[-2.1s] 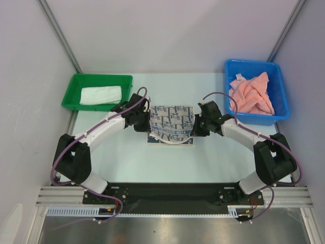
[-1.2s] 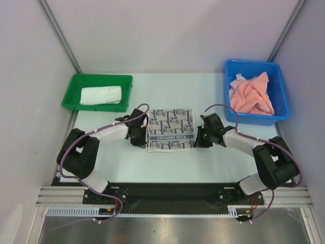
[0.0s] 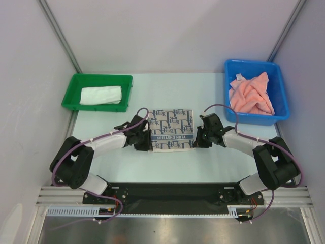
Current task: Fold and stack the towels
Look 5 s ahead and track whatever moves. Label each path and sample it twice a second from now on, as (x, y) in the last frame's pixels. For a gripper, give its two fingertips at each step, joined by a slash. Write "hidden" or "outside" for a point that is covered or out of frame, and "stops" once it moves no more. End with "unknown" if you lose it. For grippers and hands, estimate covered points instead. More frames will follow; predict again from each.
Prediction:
blue and white patterned towel: (171, 131) (171, 130) (171, 129) (169, 129) (169, 125) (170, 118) (169, 122) (170, 127) (169, 129) (168, 130) (168, 133)
robot's left gripper: (148, 150)/(152, 149) (150, 150)/(150, 150) (150, 127)/(150, 127) (144, 136)/(144, 136) (151, 99)/(151, 99) (148, 85)/(148, 85) (146, 112)/(146, 112) (147, 133)/(147, 133) (146, 144)/(146, 144) (148, 140)/(148, 140) (147, 153)/(147, 153)
robot's right gripper: (194, 146)/(194, 146) (194, 146)/(194, 146) (188, 124)/(188, 124) (188, 135)/(188, 135) (185, 97)/(185, 97) (185, 82)/(185, 82) (190, 108)/(190, 108) (193, 127)/(193, 127) (192, 138)/(192, 138) (192, 134)/(192, 134) (193, 142)/(193, 142)

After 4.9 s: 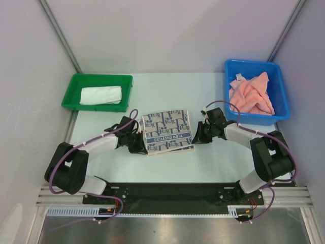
robot's left gripper: (147, 153)/(147, 153) (147, 152)/(147, 152) (148, 157)/(148, 157) (149, 156)/(149, 156) (146, 161)/(149, 161) (147, 128)/(152, 128) (147, 114)/(153, 115) (144, 115)/(150, 118) (142, 119)/(147, 122) (146, 118)/(146, 118) (147, 113)/(147, 113)
robot's right gripper: (193, 142)/(193, 143) (194, 143)/(194, 143) (195, 147)/(195, 147) (196, 145)/(196, 145) (197, 150)/(200, 151) (190, 140)/(192, 141) (187, 133)/(192, 133) (184, 115)/(190, 113) (187, 116)/(188, 116) (189, 116)/(189, 116) (191, 114)/(191, 114)

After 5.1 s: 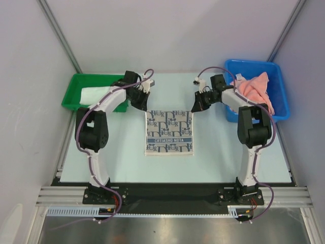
blue and white patterned towel: (169, 133) (170, 136) (170, 140) (170, 141) (171, 142) (171, 142) (171, 142) (171, 142) (170, 143) (169, 146) (170, 146)
robot's left gripper: (147, 110)/(147, 110) (147, 121)/(147, 121) (145, 135)/(145, 135) (145, 144)/(145, 144) (143, 143)/(148, 145) (151, 152)/(154, 152) (145, 142)/(152, 142) (147, 149)/(148, 149) (146, 149)/(146, 149) (140, 157)/(146, 156) (144, 150)/(149, 149)
robot's right gripper: (192, 111)/(192, 111) (194, 120)/(194, 120) (195, 133)/(195, 133) (196, 139)/(196, 139) (195, 144)/(198, 144) (188, 146)/(190, 146) (190, 142)/(193, 142) (194, 148)/(196, 149) (195, 146)/(195, 146) (195, 152)/(199, 152) (187, 139)/(190, 139)

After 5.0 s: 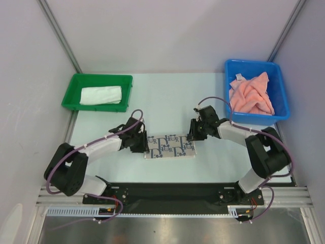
blue and white patterned towel: (170, 146) (170, 146) (170, 146) (166, 132) (139, 103) (122, 91) (108, 93) (100, 95) stops
salmon towel with dark stripe: (251, 95) (251, 95) (251, 95) (251, 95) (251, 95) (251, 95) (251, 95) (251, 95) (251, 96) (251, 96) (246, 89)
robot's left gripper: (144, 151)/(149, 150) (141, 148)/(149, 147) (149, 152)/(150, 151) (149, 123)/(149, 123) (122, 93)/(122, 93) (101, 85)/(101, 85) (84, 90)/(85, 90) (88, 85)/(96, 85) (155, 98)/(172, 105) (163, 110)/(178, 119) (158, 105)/(174, 112)
robot's right gripper: (187, 139)/(190, 139) (186, 134)/(191, 134) (183, 131)/(197, 130) (185, 127)/(198, 126) (183, 120)/(196, 120) (184, 118)/(197, 118) (183, 117)/(196, 117) (187, 107)/(202, 108) (246, 75)/(261, 82) (261, 92)/(262, 93) (259, 65)/(259, 65)

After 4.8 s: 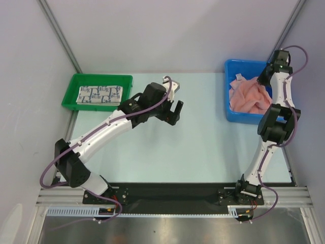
salmon towel with dark stripe: (251, 96) (238, 76) (183, 131) stops
robot's left gripper: (163, 109)/(178, 117) (140, 98)/(157, 101) (131, 121)/(147, 122) (156, 105)/(169, 105) (163, 103)/(173, 103) (166, 105)/(170, 105) (168, 106)/(168, 106) (156, 107)/(156, 107) (151, 108)/(151, 108) stops
robot's right gripper: (260, 83)/(260, 83) (229, 42)/(229, 42) (195, 153)/(199, 154) (203, 107)/(208, 109) (204, 114)/(208, 116) (206, 116)/(212, 120) (204, 116)/(209, 120) (201, 117)/(206, 120) (202, 112)/(207, 114) (204, 112)/(209, 115) (199, 111)/(203, 114)

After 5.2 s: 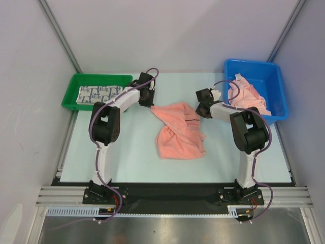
salmon towel with dark stripe: (180, 132) (184, 117) (190, 97) (184, 103) (176, 112) (173, 113) (175, 101) (173, 108) (170, 120) (174, 120) (176, 108)
robot's left gripper: (150, 107)/(150, 107) (151, 73)/(151, 73) (133, 79)/(133, 79) (129, 77)/(129, 77) (124, 47)/(124, 47) (146, 51)/(146, 51) (144, 51)/(144, 51) (105, 89)/(105, 89) (113, 51)/(113, 51) (151, 52)/(151, 52) (145, 54)/(145, 54)
robot's right gripper: (201, 113)/(201, 113) (211, 75)/(211, 75) (253, 80)/(253, 80) (255, 79)/(255, 79) (247, 58)/(247, 58) (198, 52)/(198, 52) (199, 49)/(199, 49) (238, 94)/(238, 94) (237, 63)/(237, 63) (211, 47)/(211, 47) (204, 53)/(204, 53)

